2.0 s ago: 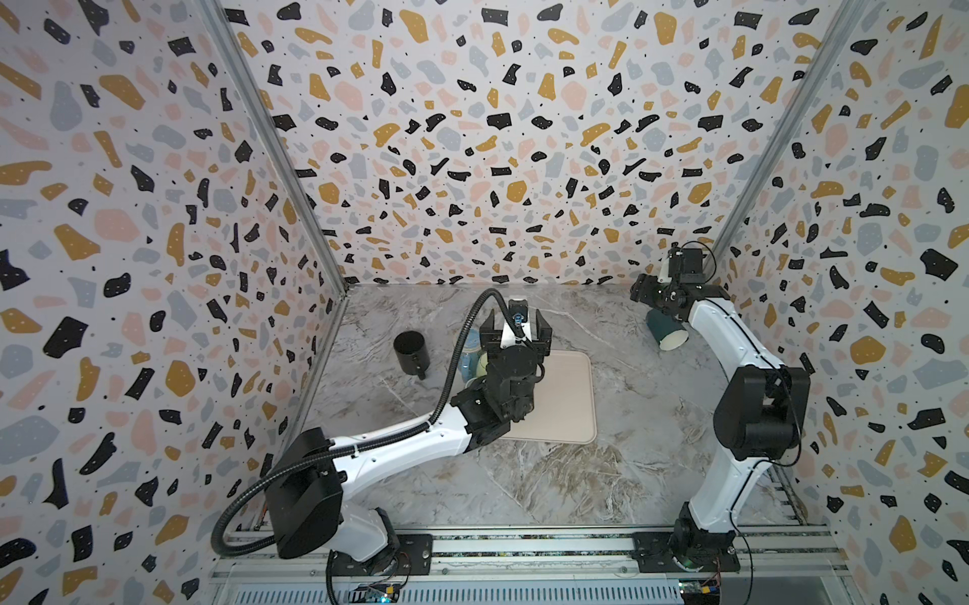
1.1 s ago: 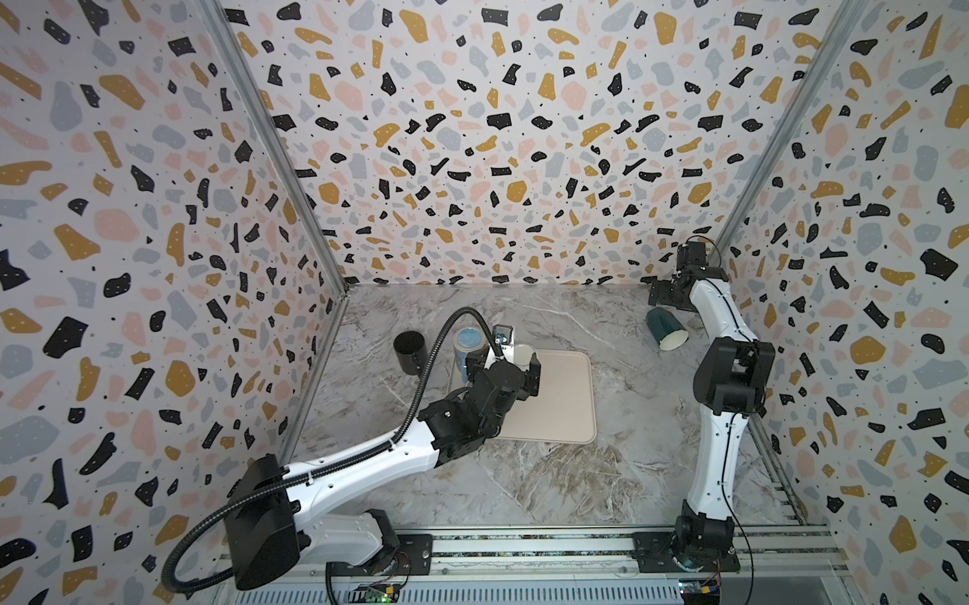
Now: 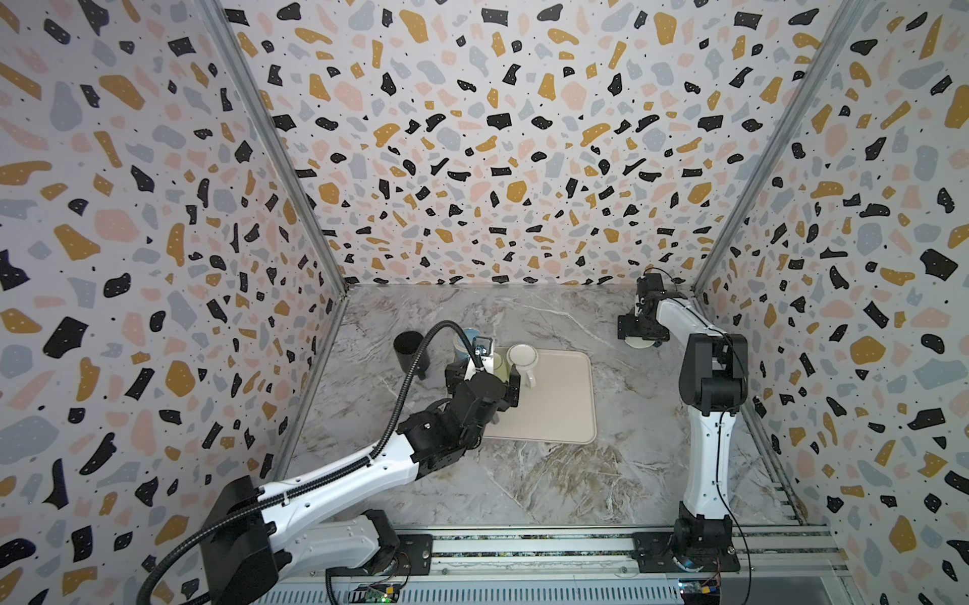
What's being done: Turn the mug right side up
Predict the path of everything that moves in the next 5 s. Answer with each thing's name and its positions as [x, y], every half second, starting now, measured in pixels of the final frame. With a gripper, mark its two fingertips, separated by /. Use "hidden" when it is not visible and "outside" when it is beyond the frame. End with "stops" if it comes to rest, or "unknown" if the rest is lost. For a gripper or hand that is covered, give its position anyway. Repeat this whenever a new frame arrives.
dark teal mug: [640, 330] [628, 345] [613, 360] [596, 365] [577, 368] [575, 367] [574, 366] [569, 363] [564, 356] [584, 338] [603, 323]
robot's left gripper: [469, 360]/[513, 367] [456, 368]/[500, 373] [451, 375]/[495, 380] stops
robot's right gripper: [622, 335]/[652, 337] [611, 348]/[641, 348] [599, 368]/[629, 369] [581, 372]/[612, 372] [563, 380]/[595, 375] [561, 385]/[593, 371] [572, 386]/[595, 373] [580, 377]/[587, 372] [578, 356]/[580, 355] [594, 338]/[597, 338] [618, 319]/[620, 319]

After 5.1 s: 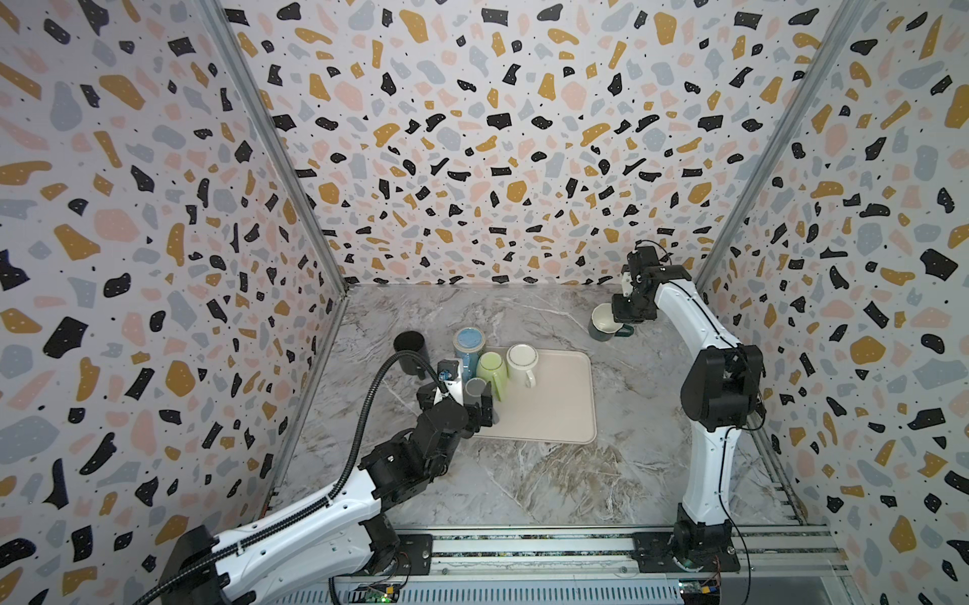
dark teal mug: [607, 321] [630, 327] stops
robot's left gripper: [444, 379]/[488, 384] [446, 381]/[489, 386] [445, 381]/[489, 386] [443, 381]/[487, 386] [439, 383]/[483, 387] [440, 389]/[481, 391] [432, 399]/[469, 396] [429, 406]/[466, 403] stops
robot's right gripper: [621, 318]/[623, 318] [642, 322]/[645, 322] [631, 326]/[649, 327] [623, 317]/[646, 317] [577, 325]/[601, 318] [532, 399]/[548, 387] [483, 414]/[496, 399] [480, 414]/[489, 404] stops

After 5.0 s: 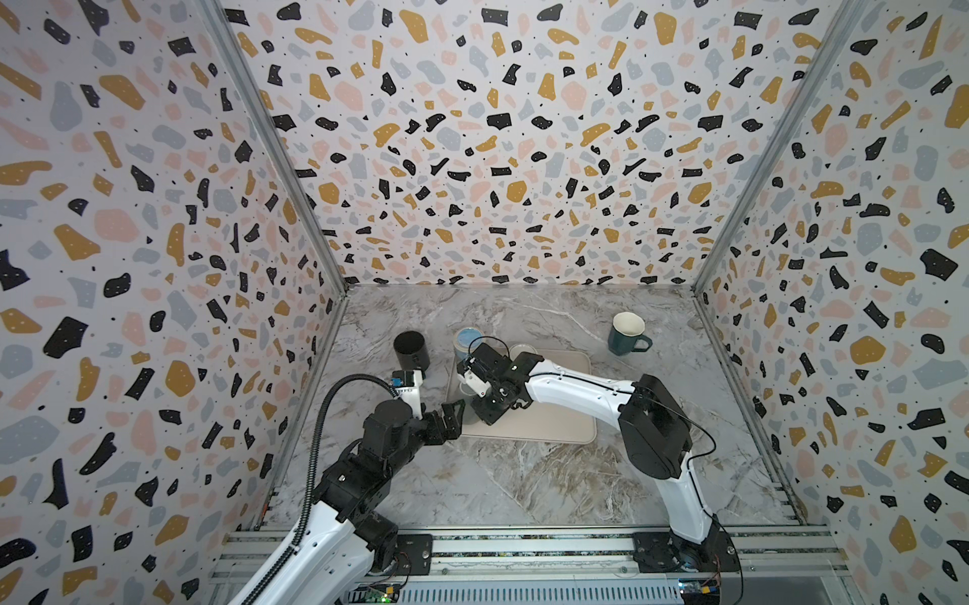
grey mug: [474, 392] [483, 378] [529, 358] [550, 353] [558, 349] stops
robot's left gripper: [426, 405]/[463, 402] [413, 385]/[453, 381] [434, 378]/[472, 375] [463, 377]/[497, 374] [487, 376]/[520, 376] [506, 375]/[539, 377] [514, 375]/[546, 376] [523, 373]/[548, 373] [535, 371]/[553, 369] stops
robot's right gripper: [481, 414]/[484, 410] [497, 393]/[501, 390] [535, 377]/[539, 376] [555, 375]/[558, 374] [560, 370]/[563, 369] [561, 368]/[564, 368] [561, 368]/[564, 368] [559, 371]/[561, 371] [558, 368]/[560, 369] stops

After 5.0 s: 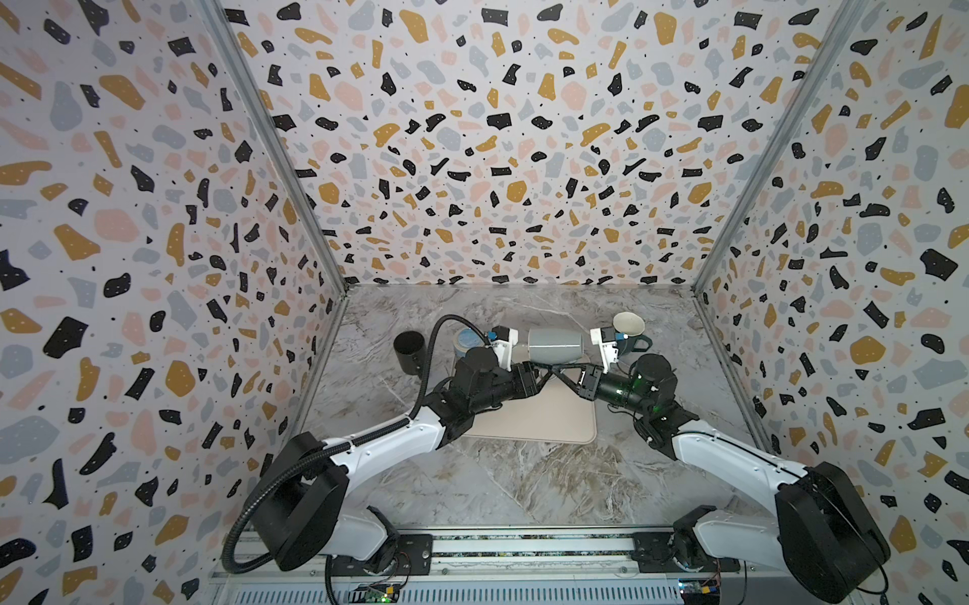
grey mug: [556, 346] [554, 346] [554, 340] [551, 341] [548, 343] [542, 341] [532, 335] [508, 335] [481, 332] [455, 338] [429, 346]
robot's left gripper: [541, 373]/[554, 371] [542, 373]/[553, 371] [546, 366]/[554, 364] [544, 366]/[551, 365] [543, 367]/[546, 367] [536, 370]/[539, 370] [528, 362]/[531, 363] [508, 359]/[512, 359] [485, 354]/[489, 354] [459, 360]/[464, 360] [430, 371]/[435, 370]
robot's right gripper: [551, 369]/[553, 369] [550, 369]/[551, 369] [550, 364]/[551, 364] [547, 365]/[547, 364] [545, 365]/[546, 365] [541, 367]/[541, 367] [539, 373]/[541, 373] [536, 369]/[542, 369] [541, 368]/[554, 368] [556, 357]/[573, 358] [569, 353]/[586, 355]

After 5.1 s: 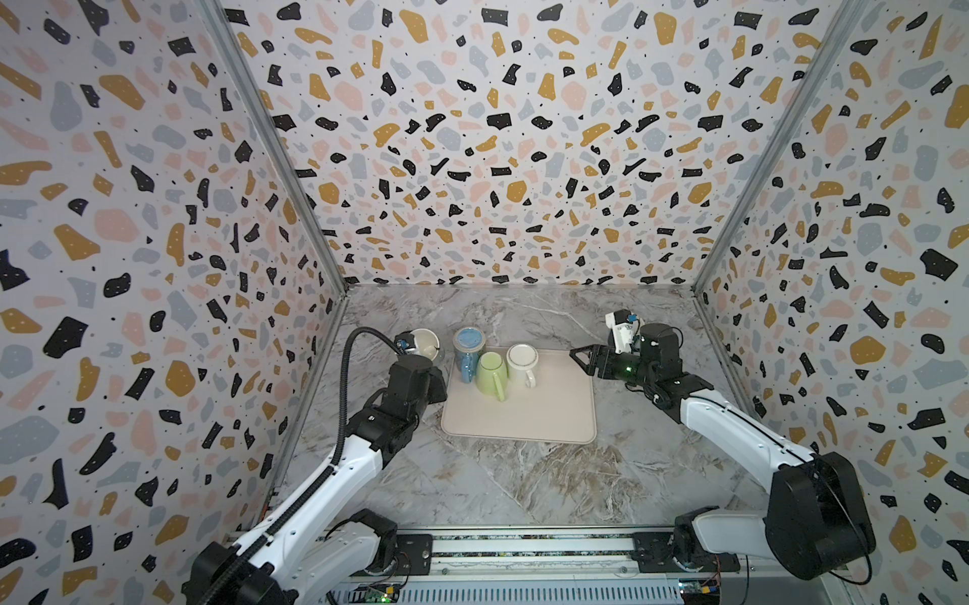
robot's left gripper: [427, 371]/[431, 370] [419, 373]/[423, 372] [431, 375]/[435, 374] [437, 373]/[441, 372] [437, 371]/[441, 370] [422, 362]/[455, 354] [416, 370]/[453, 361] [425, 371]/[462, 363] [431, 377]/[468, 369] [454, 383]/[492, 380] [473, 382]/[498, 380]
robot's right gripper: [570, 353]/[587, 355] [574, 356]/[591, 358] [577, 362]/[594, 365] [578, 364]/[594, 367] [577, 368]/[594, 370] [576, 371]/[593, 374] [575, 368]/[596, 371] [563, 372]/[584, 373] [566, 383]/[588, 384] [577, 389]/[599, 390] [582, 397]/[603, 397]

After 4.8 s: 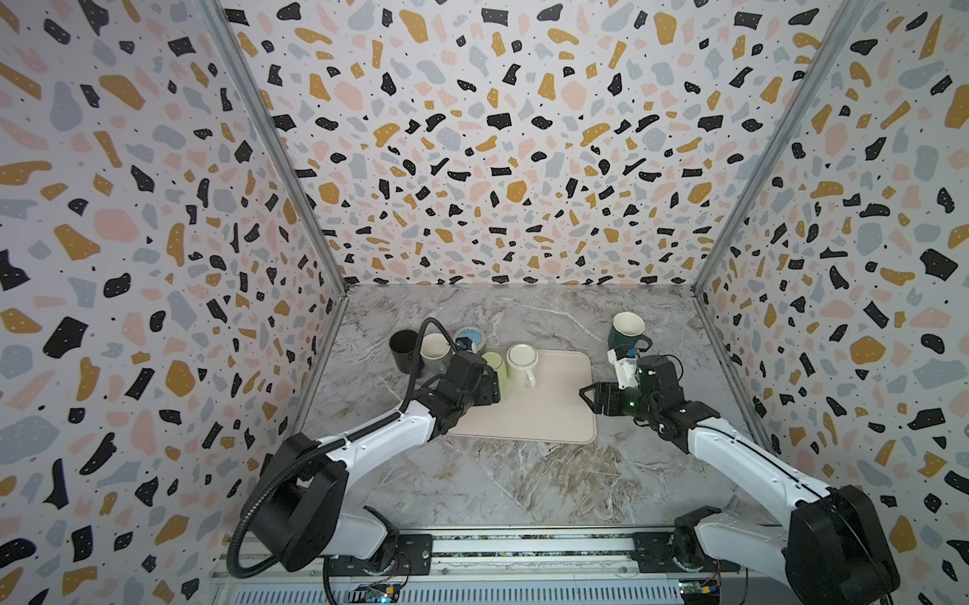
light green mug: [492, 374] [494, 374] [500, 369] [501, 368] [503, 366] [504, 364] [504, 363] [504, 361] [507, 350] [515, 338] [524, 333]
robot's left gripper: [466, 383]/[496, 380] [479, 377]/[502, 376] [488, 377]/[507, 377] [490, 376]/[504, 376] [491, 375]/[501, 375] [492, 374]/[499, 374] [492, 372]/[496, 373] [493, 374]/[497, 374] [494, 367]/[499, 367] [507, 355]/[511, 355] [520, 351]/[524, 350]
robot's right gripper: [580, 392]/[602, 393] [584, 399]/[606, 399] [586, 404]/[608, 404] [586, 407]/[607, 407] [586, 412]/[608, 413] [587, 413]/[608, 414] [587, 413]/[608, 414] [586, 414]/[607, 414] [583, 413]/[603, 414] [578, 410]/[595, 413] [577, 399]/[591, 402]

